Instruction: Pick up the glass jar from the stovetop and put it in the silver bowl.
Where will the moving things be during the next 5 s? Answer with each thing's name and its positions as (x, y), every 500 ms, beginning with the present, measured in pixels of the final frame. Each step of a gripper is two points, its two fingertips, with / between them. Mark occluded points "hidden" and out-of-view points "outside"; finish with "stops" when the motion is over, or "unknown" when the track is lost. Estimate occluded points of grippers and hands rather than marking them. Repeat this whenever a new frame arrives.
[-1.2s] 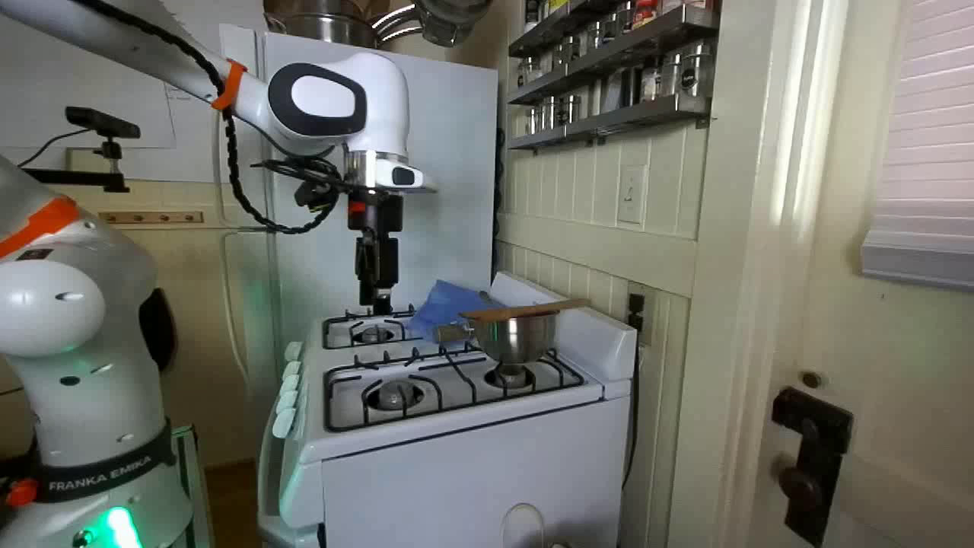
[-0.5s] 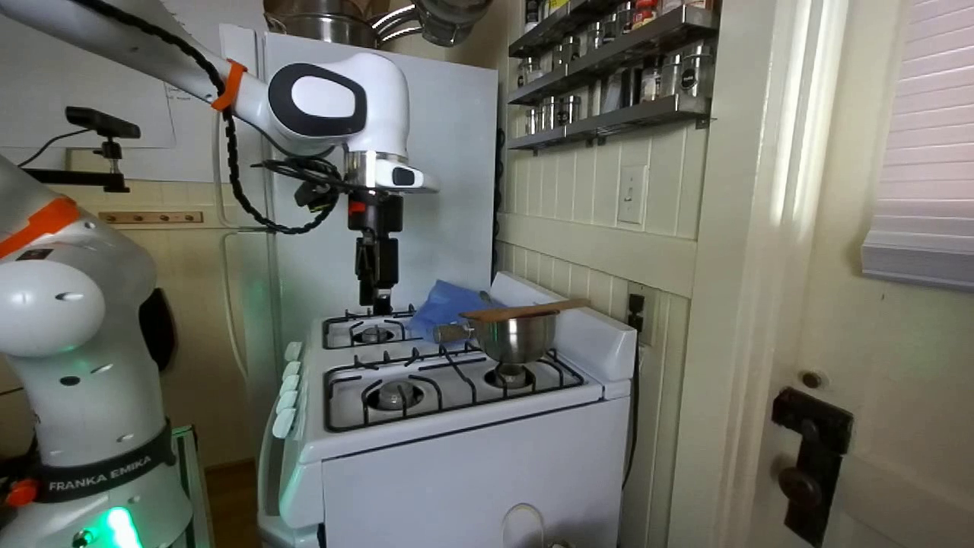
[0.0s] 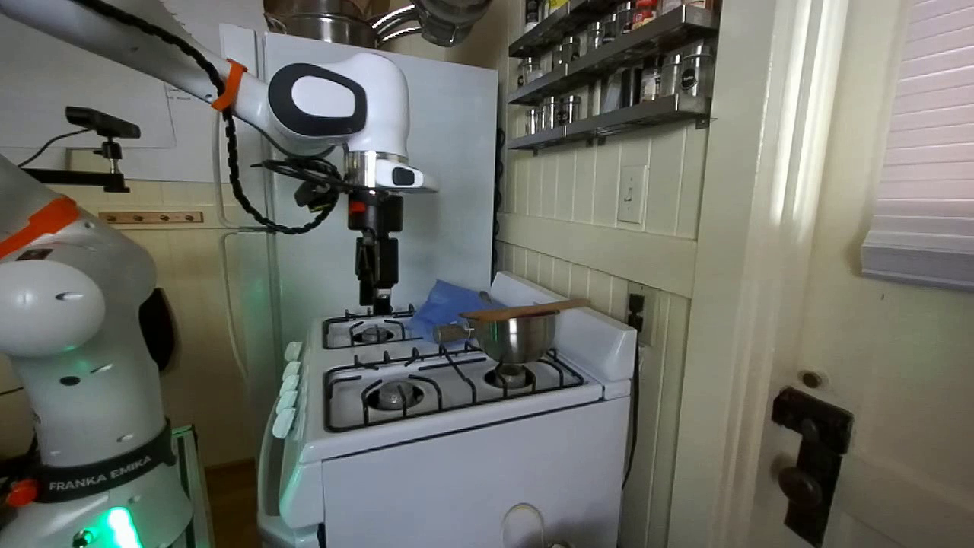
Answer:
gripper: (383, 315)/(368, 306) (383, 315)/(368, 306) (382, 315)/(368, 306) (408, 300)/(392, 291) (442, 276)/(420, 270) (430, 262)/(413, 257) (428, 264)/(410, 259) (437, 290)/(422, 278) (451, 311)/(435, 298) (458, 327)/(444, 313) (453, 341)/(442, 328)

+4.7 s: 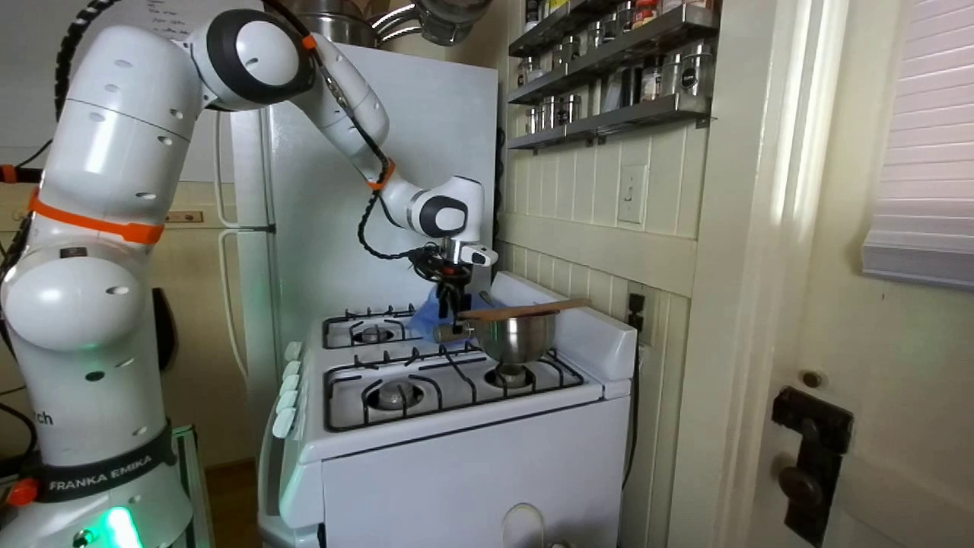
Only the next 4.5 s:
glass spice jar: (455, 333) (452, 332) (453, 311) (460, 300) (466, 289) (483, 286) (497, 295) (499, 305) (501, 314) hidden
gripper: (457, 333)/(443, 319) (454, 342)/(446, 333) (453, 319)/(447, 312) (440, 294)/(431, 290) (461, 291)/(454, 287) (485, 298)/(478, 294) (501, 305)/(494, 302) (501, 314)/(493, 311) stops

